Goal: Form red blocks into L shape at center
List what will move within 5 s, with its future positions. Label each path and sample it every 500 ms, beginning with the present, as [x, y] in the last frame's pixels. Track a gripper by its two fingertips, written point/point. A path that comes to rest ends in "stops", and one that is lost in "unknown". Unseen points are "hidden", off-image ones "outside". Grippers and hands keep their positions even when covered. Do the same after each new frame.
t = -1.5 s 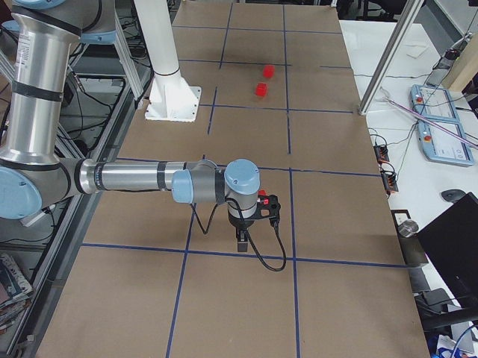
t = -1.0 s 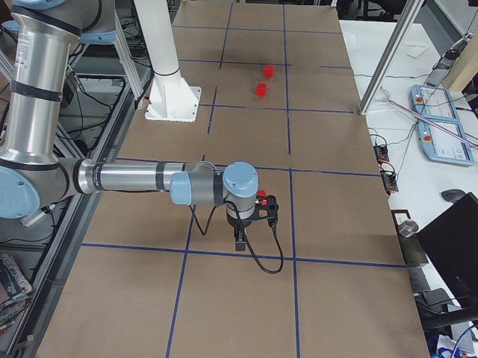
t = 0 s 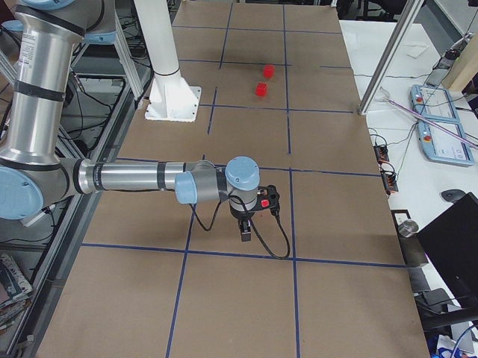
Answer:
red block: [261, 198] [261, 198] [261, 198] [261, 198] [261, 198] [261, 198] [261, 198] [262, 189] [263, 160] [260, 140] [255, 124]
robot's right gripper: [241, 211]/[245, 235] [241, 195]/[248, 217] [243, 189]/[250, 209] [248, 188]/[255, 206] [250, 186]/[257, 204] [254, 188]/[261, 205] [255, 191]/[261, 206] [259, 188]/[263, 198] [264, 158]/[267, 168] [257, 125]/[258, 134] [253, 101]/[253, 109]

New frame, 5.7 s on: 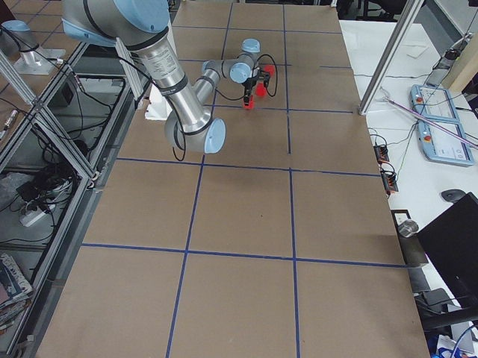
robot's left gripper: outside outside outside outside outside outside outside [267, 0]/[264, 6] [270, 21]/[266, 25] [270, 42]/[265, 46] [262, 62]/[257, 67]
robot's right gripper: [248, 98]/[247, 105] [245, 99]/[244, 106] [243, 100]/[242, 106] [243, 100]/[242, 106] [243, 100]/[242, 106] [243, 96]/[242, 107] [245, 91]/[243, 103] [250, 91]/[247, 105] [250, 98]/[248, 113] [250, 109]/[249, 124] [249, 117]/[249, 132]

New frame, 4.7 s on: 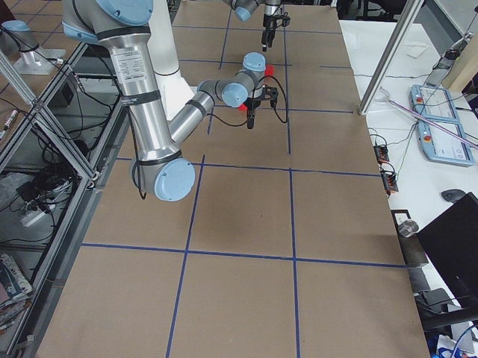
robot's left gripper: [267, 48]/[263, 52] [260, 67]/[255, 73] [261, 78]/[257, 86] [261, 83]/[257, 91] [261, 85]/[258, 92] [263, 90]/[261, 95] [256, 95]/[255, 101] [252, 97]/[251, 104] stops
robot's right gripper: [250, 113]/[250, 128] [249, 118]/[249, 133] [248, 121]/[248, 136] [248, 121]/[247, 137] [248, 121]/[247, 136] [248, 122]/[247, 137] [248, 124]/[247, 139] stops

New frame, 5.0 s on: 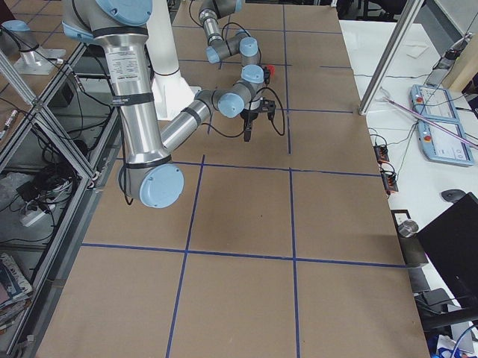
robot's left gripper: [250, 99]/[250, 105] [250, 99]/[249, 105] [249, 99]/[249, 105] [249, 99]/[248, 105] [250, 96]/[248, 106] [254, 91]/[252, 101] [265, 74]/[262, 83] [272, 60]/[268, 68] [271, 59]/[267, 67] [271, 61]/[267, 69] [270, 63]/[267, 71]

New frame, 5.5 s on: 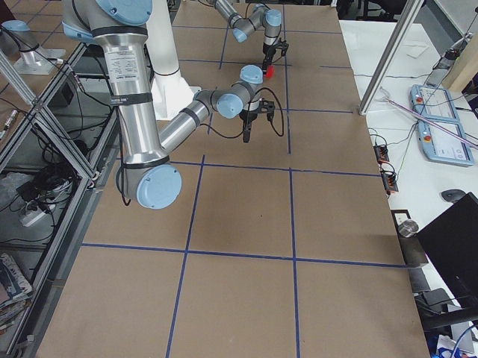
robot's left gripper: [267, 66]/[263, 74] [270, 70]/[268, 75] [272, 69]/[273, 75] [258, 75]/[264, 79] [250, 83]/[259, 85] [250, 87]/[259, 87] [247, 89]/[257, 89] [247, 93]/[256, 93] [245, 95]/[254, 95] stops

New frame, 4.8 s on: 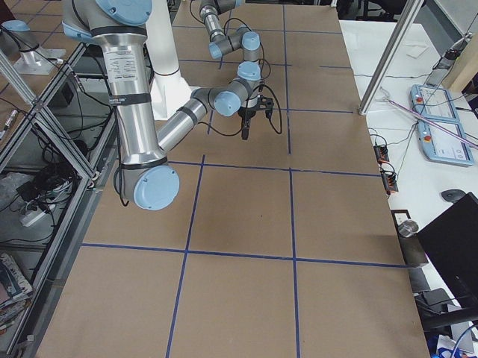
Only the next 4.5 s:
robot's left gripper: [244, 96]/[254, 97] [243, 97]/[253, 98] [240, 96]/[256, 97] [242, 90]/[258, 91] [246, 71]/[262, 73] [250, 50]/[263, 54] [258, 28]/[265, 35] [264, 7]/[266, 14] outside/[266, 1] outside/[266, 1]
robot's right gripper: [246, 123]/[245, 139] [246, 124]/[244, 139] [246, 124]/[244, 139] [246, 124]/[245, 139] [252, 129]/[250, 145] [254, 146]/[253, 165] [252, 172]/[253, 194] [252, 196]/[254, 220] [252, 203]/[254, 227] [252, 205]/[254, 229]

